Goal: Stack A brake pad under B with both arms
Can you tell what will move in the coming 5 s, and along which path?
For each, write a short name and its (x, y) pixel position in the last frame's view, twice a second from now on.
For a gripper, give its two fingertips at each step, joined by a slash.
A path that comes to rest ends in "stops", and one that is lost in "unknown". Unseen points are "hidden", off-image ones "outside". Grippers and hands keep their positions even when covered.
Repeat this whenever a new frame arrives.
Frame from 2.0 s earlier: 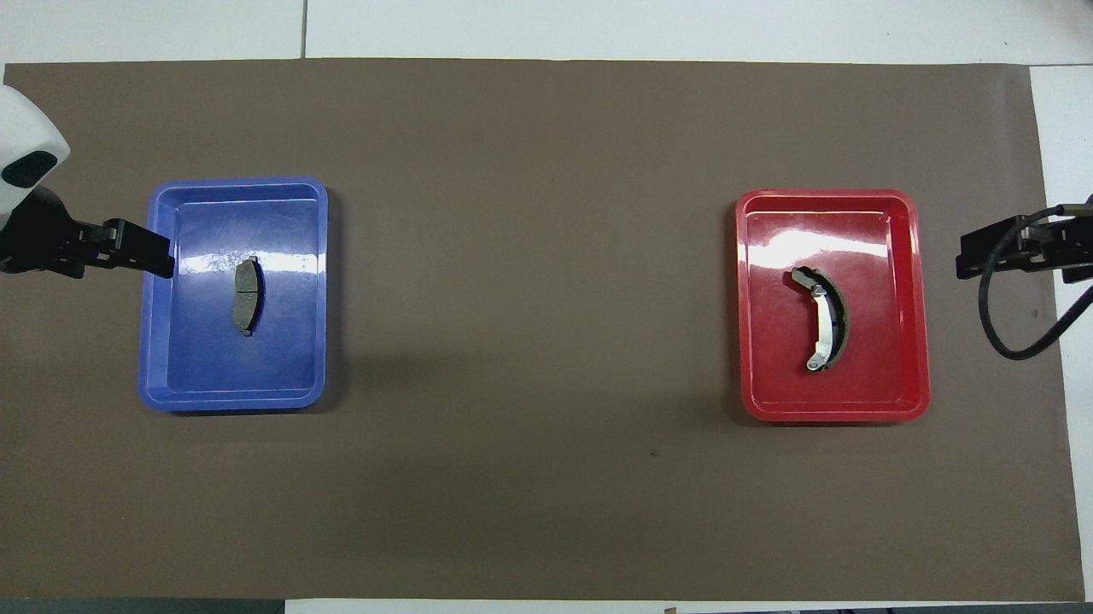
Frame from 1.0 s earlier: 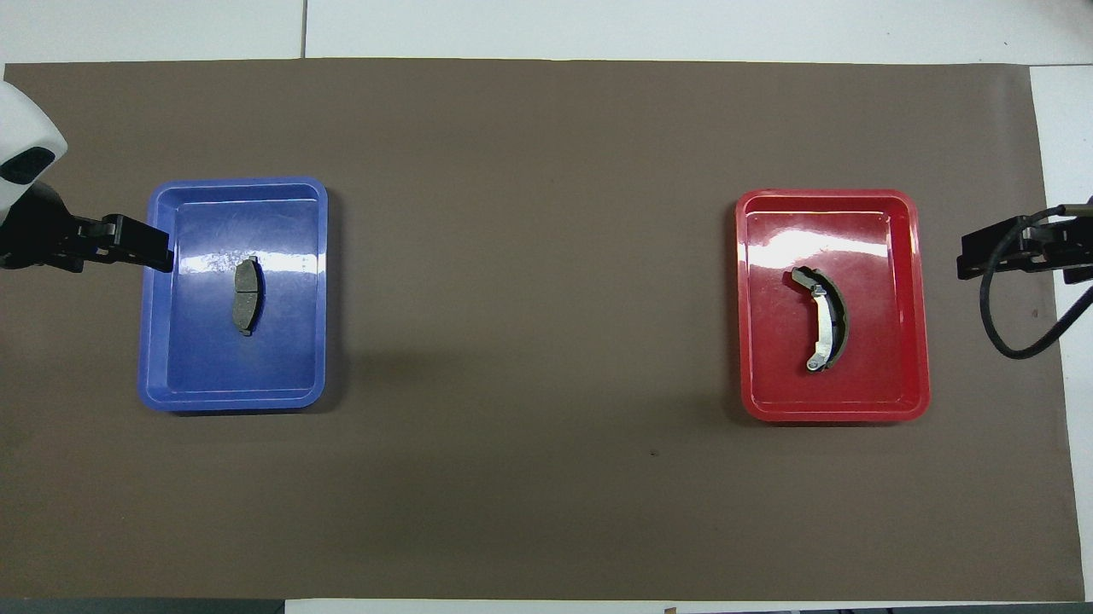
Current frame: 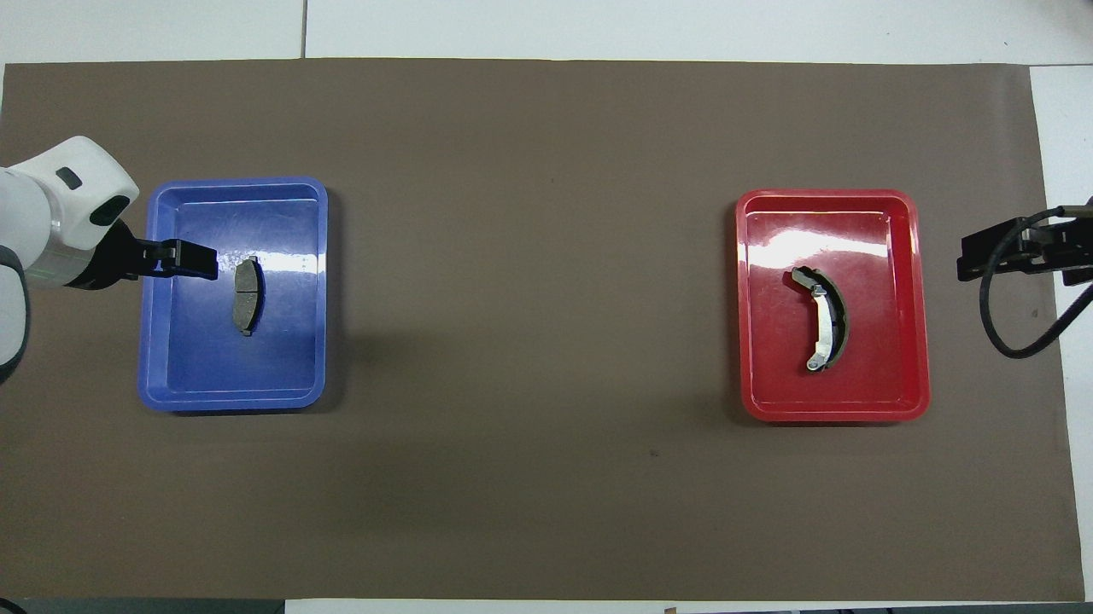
small grey brake pad: (248, 295) (248, 295) (248, 295) (248, 295) (242, 294) (236, 287) (306, 275) (434, 293) (506, 305) (516, 309) (516, 309)
robot's left gripper: (201, 265)/(125, 266) (250, 278)/(187, 281) (271, 279)/(213, 283) (267, 280)/(209, 285) (252, 283)/(222, 284) (239, 273)/(214, 273) (318, 261)/(293, 259) (445, 278)/(421, 276) (520, 291)/(496, 292) (532, 290)/(492, 294) (453, 258)/(389, 260)
robot's right gripper: (1068, 272)/(968, 268) (1068, 273)/(968, 269) (1071, 274)/(971, 269) (1070, 276)/(970, 271) (1071, 278)/(971, 274) (1072, 279)/(971, 274) (1028, 263)/(938, 259) (906, 282)/(838, 279) (875, 308)/(813, 304) (862, 315)/(804, 314) (850, 320)/(808, 320)

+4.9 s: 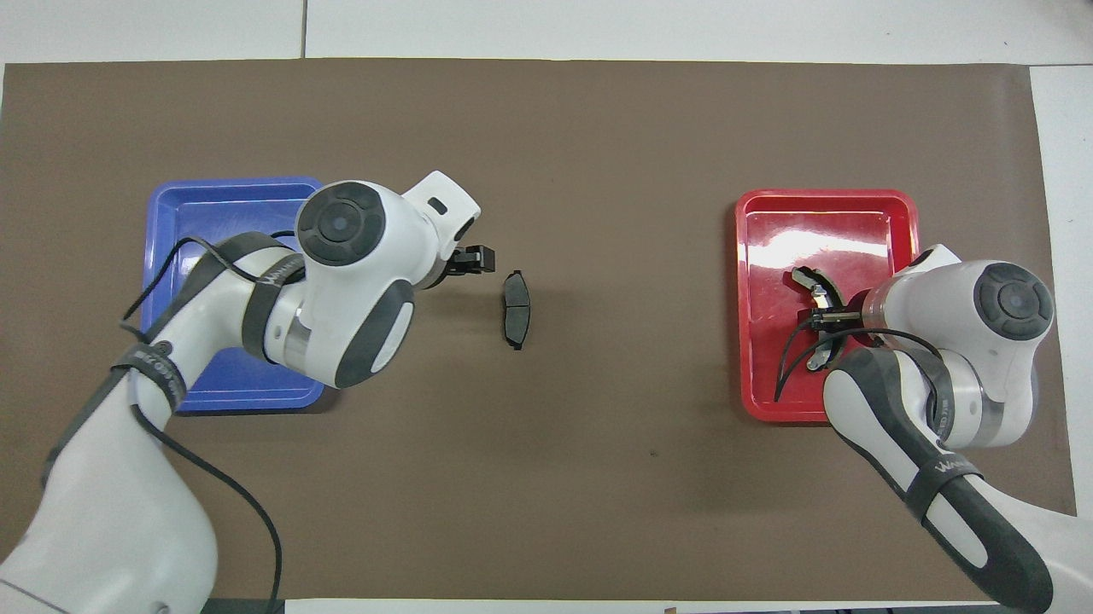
curved brake shoe: (823, 317) (817, 303) (704, 275) hidden hidden hidden hidden (519, 309) stops
robot's left gripper: (474, 261)/(412, 265) (288, 252)/(217, 243) (148, 264)/(69, 249) (106, 290)/(22, 276) (110, 291)/(26, 277) (101, 287)/(13, 279) (94, 287)/(3, 281) stops
robot's right gripper: (853, 320)/(807, 320) (840, 307)/(812, 308) (732, 274)/(701, 277) (595, 289)/(565, 288) (547, 299)/(519, 296) (543, 309)/(516, 307) (544, 311)/(518, 308) (568, 303)/(507, 298) (731, 227)/(656, 215) (916, 217)/(828, 207) (1076, 249)/(970, 244)

